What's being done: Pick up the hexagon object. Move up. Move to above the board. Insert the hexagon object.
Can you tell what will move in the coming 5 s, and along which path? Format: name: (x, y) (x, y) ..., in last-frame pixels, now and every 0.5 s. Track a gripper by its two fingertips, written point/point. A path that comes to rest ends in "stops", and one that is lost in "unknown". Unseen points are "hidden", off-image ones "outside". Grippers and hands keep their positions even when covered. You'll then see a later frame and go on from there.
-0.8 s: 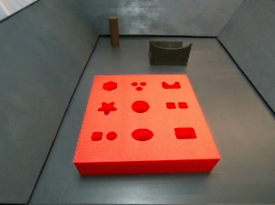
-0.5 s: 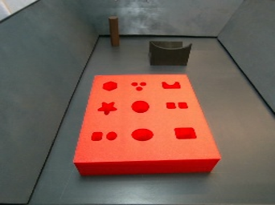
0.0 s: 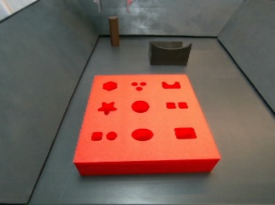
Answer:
brown hexagonal peg: (114, 31) (114, 31) (112, 31) (111, 31) (110, 31) (109, 31) (108, 21) (112, 9) (115, 3) (116, 0) hidden
gripper: (128, 11)/(104, 12) (119, 17)/(97, 18) (121, 24)/(99, 25) (115, 25)/(105, 26) (115, 26)/(105, 26) (114, 26)/(104, 26) (113, 15)/(103, 15) (118, 2)/(107, 3) outside outside outside

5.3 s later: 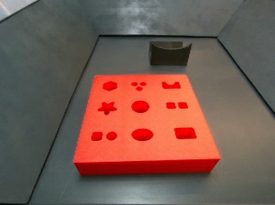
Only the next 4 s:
brown hexagonal peg: hidden (122, 0) (132, 0) (124, 17) (116, 35) (110, 51) (108, 64) (107, 67) (111, 74)
gripper: outside outside outside outside (121, 14)/(100, 14) (121, 45)/(102, 44) (117, 57)/(101, 54) (119, 60)/(103, 57) (125, 65)/(111, 61)

